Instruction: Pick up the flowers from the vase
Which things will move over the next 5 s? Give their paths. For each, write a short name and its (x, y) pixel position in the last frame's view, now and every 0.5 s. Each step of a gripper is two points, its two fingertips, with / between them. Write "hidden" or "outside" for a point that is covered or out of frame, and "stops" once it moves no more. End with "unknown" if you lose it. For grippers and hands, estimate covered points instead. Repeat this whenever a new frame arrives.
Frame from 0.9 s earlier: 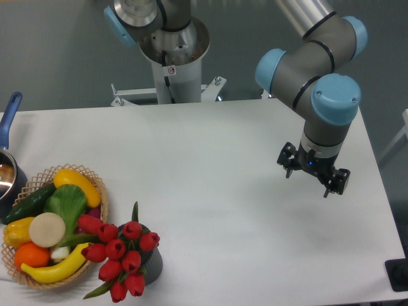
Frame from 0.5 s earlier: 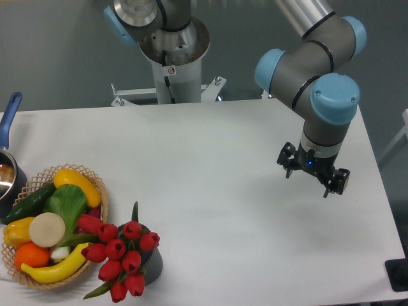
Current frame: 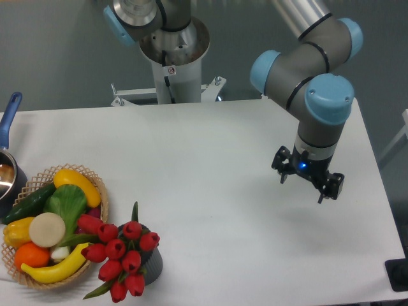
red tulip bouquet: (122, 254) (122, 254) (122, 254) (122, 254) (122, 254) (122, 254) (122, 254) (121, 254) (113, 254) (113, 252) (117, 248)
gripper: (318, 199)/(283, 181) (305, 214)/(270, 199) (280, 232)/(243, 215) (241, 244)/(206, 220) (208, 243)/(176, 212) (181, 247)/(153, 212) (156, 251)/(132, 216) (137, 258)/(116, 223) (123, 255)/(116, 244) (125, 253)/(120, 244) (130, 248)/(124, 239)

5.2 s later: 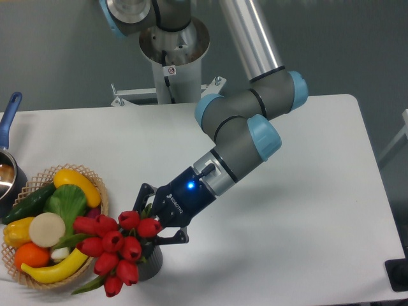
red tulip bouquet: (118, 247) (123, 238) (128, 228) (139, 219) (156, 210) (184, 198) (234, 189) (287, 199) (298, 210) (297, 224) (282, 223)
gripper: (130, 248)/(124, 239) (130, 246)/(124, 236) (136, 232)/(129, 222) (147, 224)/(139, 213) (160, 217)/(152, 207) (179, 207)/(170, 196) (230, 195)/(221, 185) (283, 209)/(274, 203) (299, 207)/(291, 204) (300, 208)/(293, 206) (287, 206)/(281, 204)

